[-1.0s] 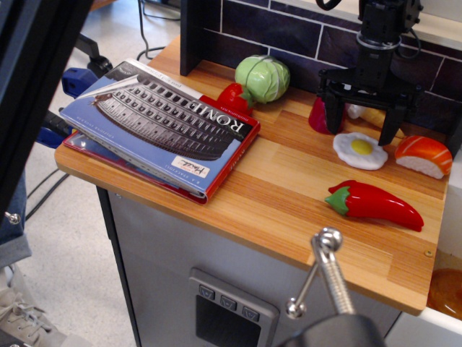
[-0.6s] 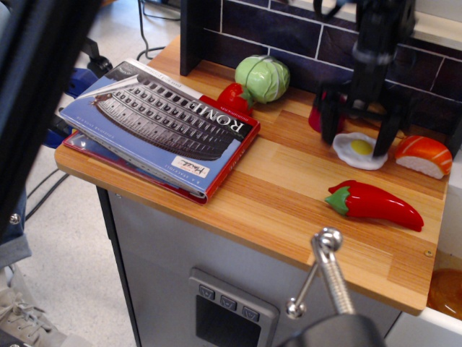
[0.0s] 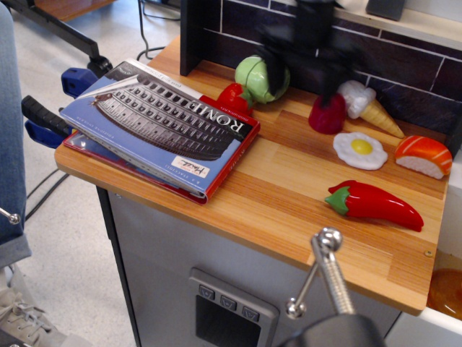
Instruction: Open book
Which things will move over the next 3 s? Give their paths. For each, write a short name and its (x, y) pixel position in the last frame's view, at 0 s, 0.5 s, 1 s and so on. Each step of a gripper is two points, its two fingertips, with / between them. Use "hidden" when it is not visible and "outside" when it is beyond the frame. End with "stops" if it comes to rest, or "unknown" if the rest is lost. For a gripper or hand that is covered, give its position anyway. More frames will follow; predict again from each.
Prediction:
blue and red Rome book: (160, 129) (160, 129) (160, 129) (160, 129) (160, 129) (164, 124) (174, 116)
black robot gripper: (275, 94)/(325, 104) (170, 57)/(212, 66) (117, 62)/(156, 73) (108, 75)/(146, 86) (104, 80)/(142, 91) (119, 57)/(160, 61) (133, 35)/(175, 33)

